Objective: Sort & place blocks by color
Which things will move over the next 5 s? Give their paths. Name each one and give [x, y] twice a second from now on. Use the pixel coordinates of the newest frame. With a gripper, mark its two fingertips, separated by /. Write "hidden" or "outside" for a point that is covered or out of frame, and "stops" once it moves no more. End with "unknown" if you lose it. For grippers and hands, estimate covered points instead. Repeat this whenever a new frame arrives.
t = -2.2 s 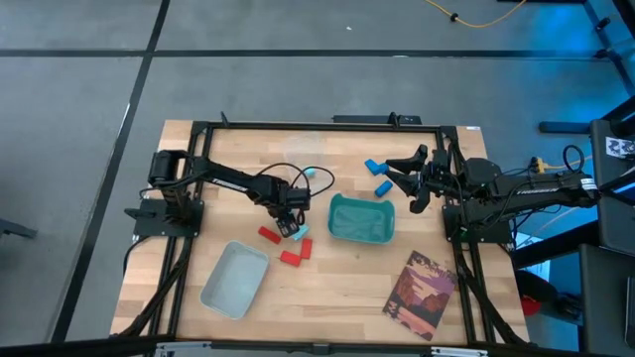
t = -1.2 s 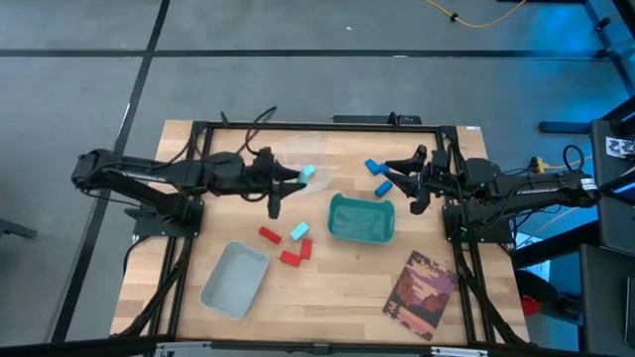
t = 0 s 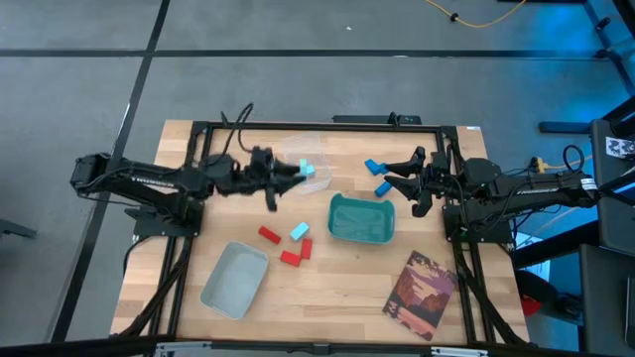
robot's left gripper: [305, 168]/[306, 174] [301, 134]/[304, 139] [304, 154]/[307, 160] [303, 161]/[306, 166] [303, 159]/[306, 166] [305, 158]/[308, 166] [317, 133]/[321, 142] [303, 154]/[304, 165] [289, 172]/[289, 184] stops

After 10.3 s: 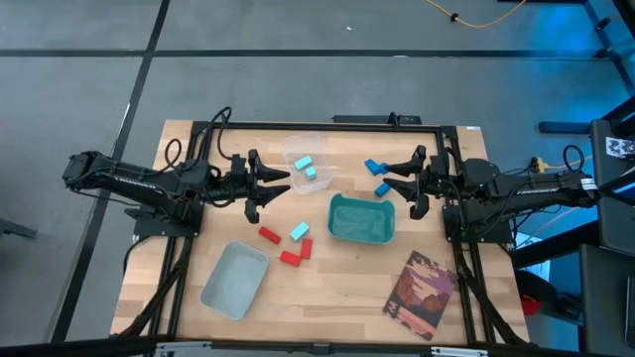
light blue block: [300, 231] [300, 231] [300, 231] hidden hidden hidden hidden hidden hidden hidden [293, 151]
robot's left gripper: [290, 175]/[290, 186] [290, 175]/[290, 186] [297, 180]/[299, 192] [302, 196]/[303, 210] [297, 216]/[303, 232] [297, 223]/[305, 237] [298, 223]/[305, 234] [300, 226]/[303, 232] [300, 211]/[303, 217] [285, 137]/[287, 145] [292, 158]/[292, 166]

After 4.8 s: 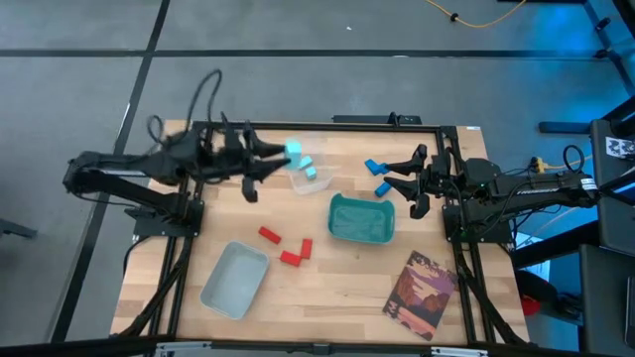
light blue block: [293, 155] [294, 146] [295, 138] [306, 158] hidden hidden hidden [307, 183] stops
robot's left gripper: [290, 150]/[291, 159] [291, 157]/[291, 165] [293, 132]/[297, 137] [304, 154]/[308, 159] [307, 175]/[310, 180] [307, 176]/[309, 182] [306, 176]/[309, 184] [306, 171]/[311, 181] [316, 135]/[321, 147] [293, 156]/[293, 170] [277, 179]/[277, 192]

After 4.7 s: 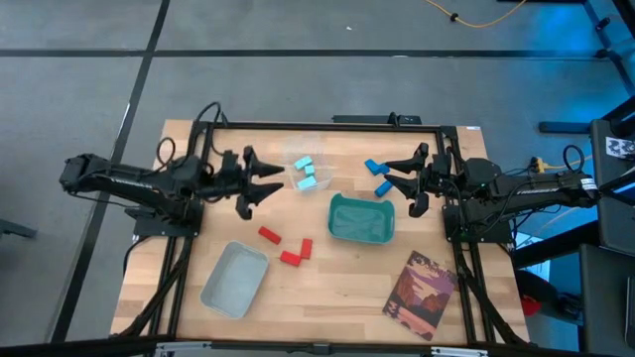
robot's left gripper: [284, 169]/[283, 183] [277, 180]/[276, 194] [277, 180]/[277, 194] [277, 179]/[277, 193] [276, 178]/[276, 191] stops
robot's right gripper: [385, 175]/[386, 164] [385, 175]/[386, 164] [385, 175]/[386, 164] [381, 165]/[383, 163] [388, 177]/[398, 178] [385, 186]/[395, 189] [380, 188]/[389, 192] [385, 186]/[394, 192] [380, 188]/[389, 194] [381, 192]/[389, 197] [389, 188]/[396, 191]

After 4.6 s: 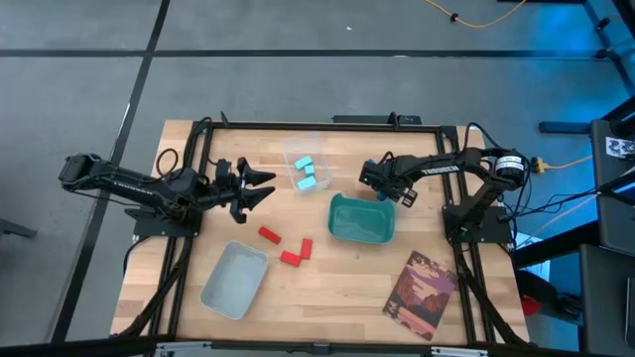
dark blue cylinder block: [385, 192] [387, 188] [389, 183] [376, 182] [376, 185] [376, 189] [376, 189] [361, 203] hidden hidden hidden
robot's right gripper: [382, 192]/[389, 196] [394, 184]/[401, 187] [394, 178]/[401, 176] [370, 186]/[370, 181] [371, 189]/[370, 182] [372, 193]/[370, 186] [372, 193]/[370, 186] [359, 210]/[361, 202] [359, 221]/[363, 214] stops

